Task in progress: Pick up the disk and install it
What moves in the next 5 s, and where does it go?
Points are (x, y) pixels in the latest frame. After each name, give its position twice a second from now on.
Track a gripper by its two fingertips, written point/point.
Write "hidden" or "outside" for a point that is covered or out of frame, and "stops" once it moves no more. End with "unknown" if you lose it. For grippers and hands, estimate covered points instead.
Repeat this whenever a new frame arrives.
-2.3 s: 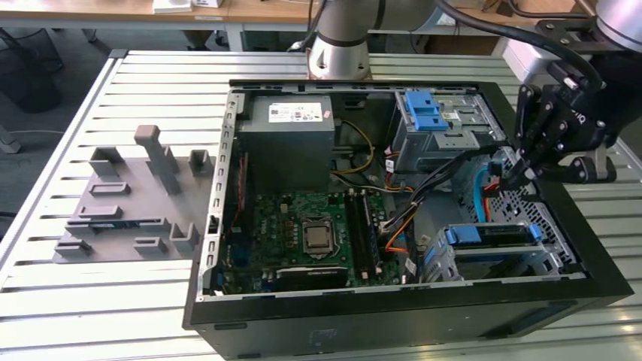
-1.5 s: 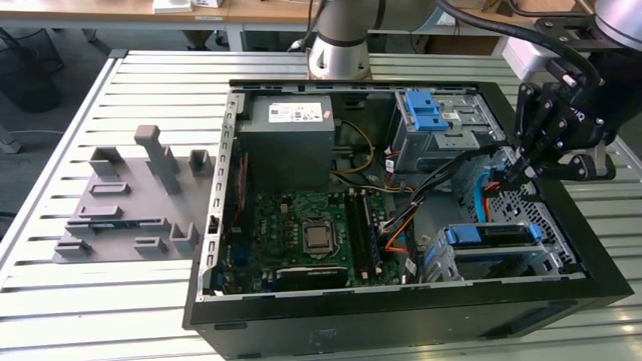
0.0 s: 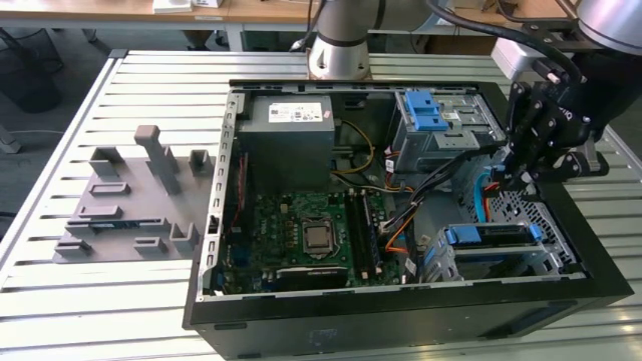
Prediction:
black robot gripper: (498, 185)/(503, 189) (498, 185)/(503, 189) (498, 186)/(503, 190) (498, 186)/(503, 190) (498, 189)/(503, 193) (498, 194)/(503, 198) (498, 198)/(503, 202) (498, 203)/(503, 207) (495, 206)/(500, 210) (495, 211)/(500, 215) (496, 215)/(501, 219)

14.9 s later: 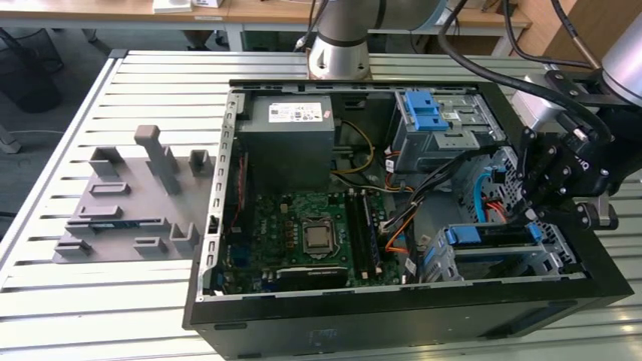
black robot gripper: (507, 219)/(512, 223) (507, 219)/(512, 223) (507, 219)/(512, 223) (507, 218)/(512, 222) (507, 217)/(512, 222) (507, 215)/(513, 221) (507, 214)/(514, 220) (508, 212)/(514, 219) (504, 209)/(511, 216) (499, 207)/(507, 214) (497, 202)/(505, 209)

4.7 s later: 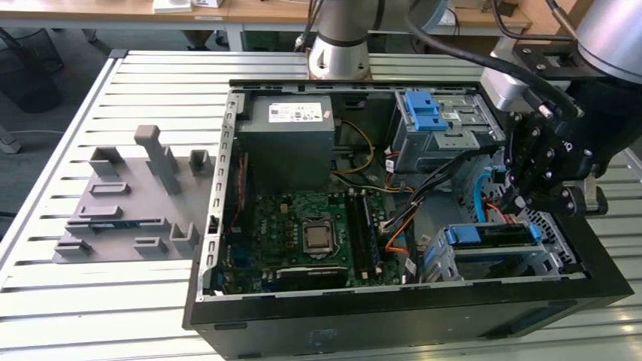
black robot gripper: (498, 206)/(506, 213) (497, 199)/(505, 206) (497, 192)/(505, 200) (496, 186)/(505, 194) (495, 179)/(504, 187) (492, 173)/(501, 181) (491, 169)/(500, 177) (489, 167)/(498, 175) (488, 168)/(497, 176) stops

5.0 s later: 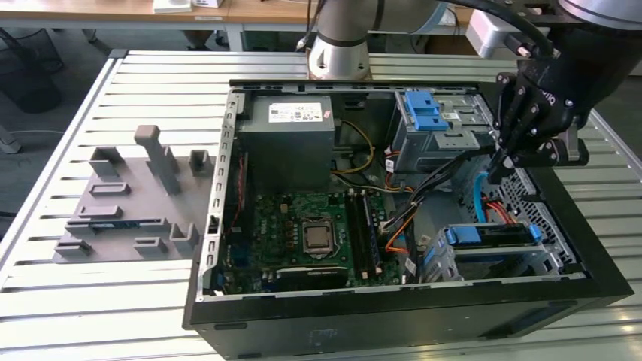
black robot gripper: (485, 171)/(495, 179) (484, 171)/(493, 179) (485, 170)/(494, 178) (488, 168)/(498, 176) (488, 168)/(498, 176) (489, 169)/(497, 176) (492, 171)/(497, 176) (490, 173)/(495, 178) (490, 176)/(495, 180) (490, 181)/(496, 185) (490, 186)/(496, 190)

